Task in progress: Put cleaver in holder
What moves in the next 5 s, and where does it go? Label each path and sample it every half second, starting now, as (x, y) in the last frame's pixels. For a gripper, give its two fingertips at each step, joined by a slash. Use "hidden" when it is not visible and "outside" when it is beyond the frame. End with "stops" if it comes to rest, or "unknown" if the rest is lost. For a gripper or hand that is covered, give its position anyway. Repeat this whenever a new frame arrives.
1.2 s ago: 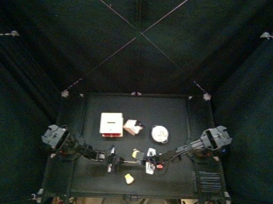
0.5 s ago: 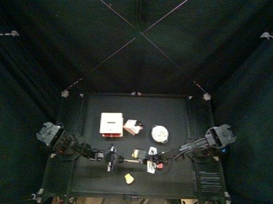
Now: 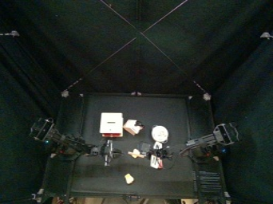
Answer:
wooden toy cleaver: (137, 155) (136, 135) (142, 129) (140, 129) (137, 130) (136, 130) (136, 130) (136, 129) (136, 129) (135, 128) (134, 128)
robot's left gripper: (124, 152)/(123, 158) (123, 127)/(124, 129) (124, 124)/(124, 124) (126, 123)/(126, 123) stops
robot's right gripper: (147, 159)/(147, 156) (149, 144)/(151, 142) (151, 136)/(153, 133) (150, 134)/(152, 132) (148, 136)/(150, 133) (148, 135)/(149, 133) stops

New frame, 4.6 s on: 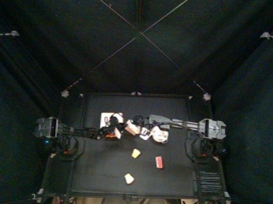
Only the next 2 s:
robot's left gripper: (127, 125)/(127, 125) (126, 124)/(127, 124) (120, 122)/(120, 122) (116, 122)/(116, 122) (116, 122)/(116, 122)
robot's right gripper: (147, 136)/(149, 134) (146, 134)/(147, 132) (143, 133)/(145, 131) (140, 130)/(141, 128) (137, 129)/(142, 123)

